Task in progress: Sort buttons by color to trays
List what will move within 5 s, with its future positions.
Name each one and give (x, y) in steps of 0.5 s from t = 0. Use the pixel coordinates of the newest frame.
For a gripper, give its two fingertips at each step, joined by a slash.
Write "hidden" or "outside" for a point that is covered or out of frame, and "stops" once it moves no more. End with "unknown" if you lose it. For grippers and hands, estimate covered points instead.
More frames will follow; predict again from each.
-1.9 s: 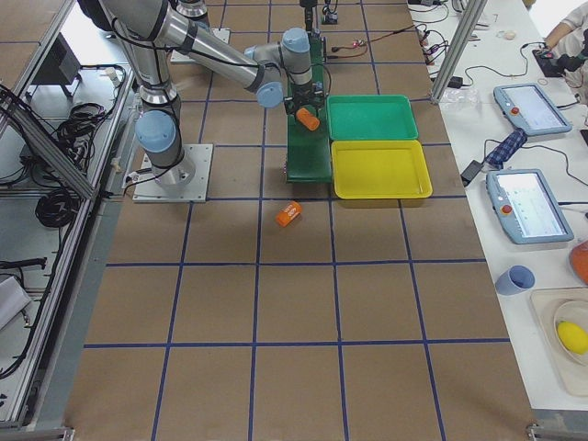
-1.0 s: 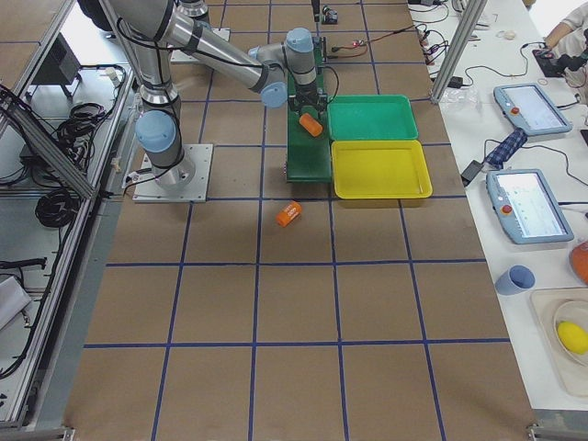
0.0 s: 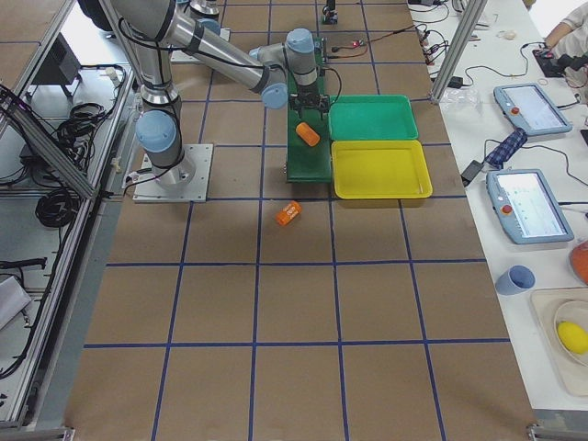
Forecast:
plain orange cylinder: (308, 134) (308, 138) (309, 142) (310, 145) (311, 149) (311, 154) (311, 158) (311, 162) (311, 171) (310, 182) (309, 194)
yellow push button: (311, 102) (311, 105) (311, 109) (311, 112) (311, 116) (312, 117) (331, 124) (351, 131) (360, 141) (363, 153) (365, 165)
robot's left gripper: (329, 10)/(331, 20) (331, 14)/(332, 24) (329, 19)/(330, 27) (327, 23)/(328, 29) (327, 21)/(328, 29) (329, 19)/(329, 28) (329, 23)/(330, 26) (327, 19)/(327, 21) (315, 29)/(315, 32) (307, 37)/(307, 40) (307, 37)/(306, 43)
robot's right gripper: (302, 117)/(322, 119) (309, 109)/(330, 114) (315, 101)/(330, 112) (313, 96)/(320, 113) (309, 103)/(315, 120) (313, 114)/(316, 121) (330, 110)/(334, 116) (353, 124)/(357, 130) (359, 135)/(369, 145) (351, 129)/(366, 146) (334, 129)/(348, 146)

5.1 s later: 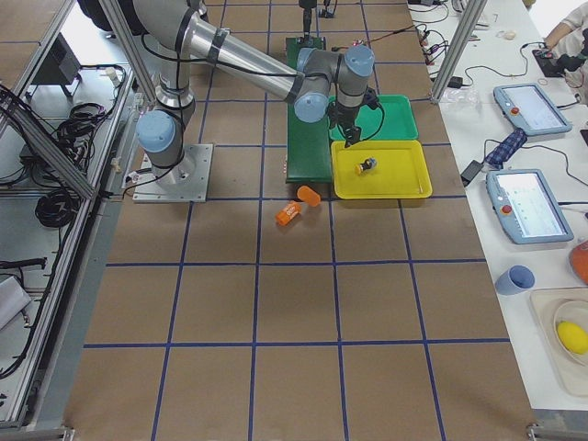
plain orange cylinder: (309, 196) (321, 224) (333, 233) (344, 239) stops
robot's left gripper: (307, 36)/(307, 41) (321, 6)/(322, 14) (327, 1)/(329, 9) (331, 5)/(329, 14) (332, 10)/(329, 19) (329, 15)/(327, 21) (329, 11)/(327, 15) (324, 16)/(324, 19) (313, 31)/(313, 34) (309, 39)/(309, 43) (311, 29)/(310, 37)
robot's right gripper: (332, 129)/(347, 146) (328, 128)/(341, 146) (326, 127)/(338, 145) (325, 124)/(332, 144) (323, 126)/(327, 145) (318, 127)/(322, 147) stops

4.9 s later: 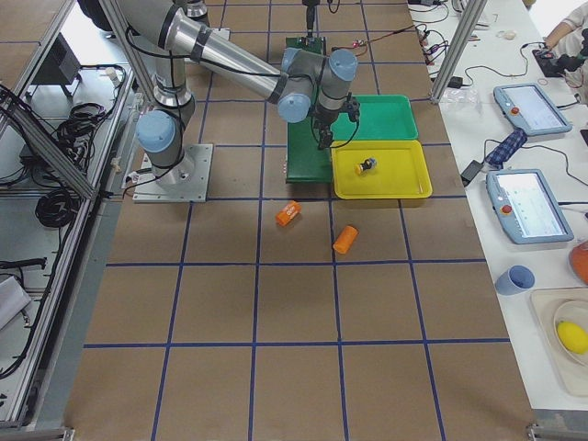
yellow push button: hidden hidden hidden (312, 120) (312, 124) (312, 128) (313, 132) (313, 135) (313, 139) (313, 143) (320, 141)
robot's left gripper: (311, 32)/(310, 39) (310, 3)/(309, 13) outside outside outside stops

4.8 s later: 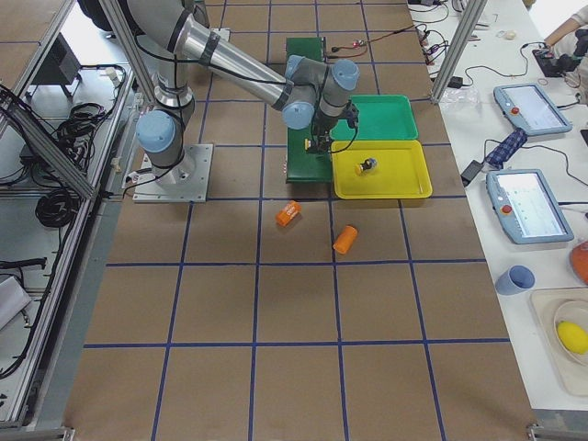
yellow push button: (313, 145) (328, 136) (343, 126) (358, 124) (377, 143) (393, 160) stops
green push button: hidden hidden hidden (307, 110) (307, 115) (308, 119) (308, 122) (308, 126) (309, 130) (309, 134) (309, 139)
robot's right gripper: (314, 134)/(318, 152) (317, 141)/(318, 149) (335, 125)/(339, 132) (360, 117)/(366, 123) (376, 129)/(383, 135) (370, 131)/(383, 144) (356, 130)/(368, 144) (330, 132)/(337, 148) (322, 132)/(327, 148) (319, 125)/(322, 142) (315, 125)/(318, 142)

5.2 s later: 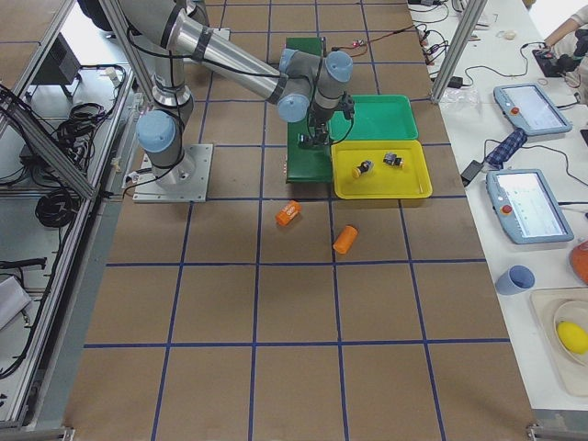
green push button: (309, 141) (308, 142) (319, 135) (336, 122) (343, 124) (350, 126) (356, 128) stops
green push button: hidden hidden hidden (310, 116) (310, 120) (310, 124) (310, 128) (311, 132) (310, 137) (308, 138) (306, 139)
robot's right gripper: (311, 127)/(315, 144) (309, 134)/(311, 145) (311, 138)/(312, 145) (334, 119)/(337, 126) (350, 100)/(354, 106) (345, 100)/(353, 112) (335, 117)/(342, 130) (322, 133)/(328, 146) (320, 133)/(324, 148) (313, 132)/(316, 147) (311, 132)/(314, 147)

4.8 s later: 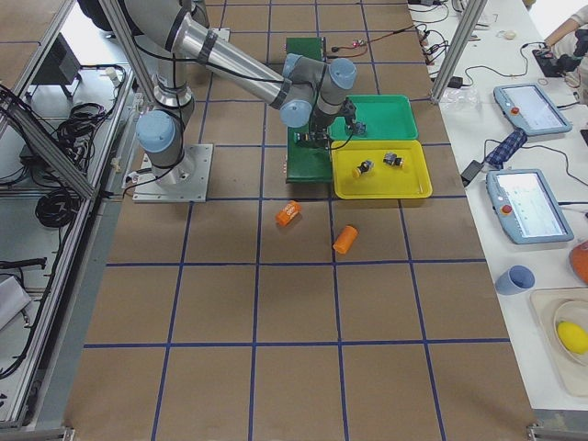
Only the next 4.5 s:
green push button: (306, 139) (306, 140) (314, 134) (324, 127) (332, 122) (339, 120) (345, 118) stops
robot's right gripper: (312, 132)/(315, 147) (309, 133)/(311, 148) (309, 137)/(310, 145) (318, 131)/(319, 138) (341, 107)/(344, 115) (352, 98)/(355, 105) (350, 96)/(356, 109) (346, 98)/(351, 112) (337, 94)/(343, 108) (336, 76)/(342, 89)

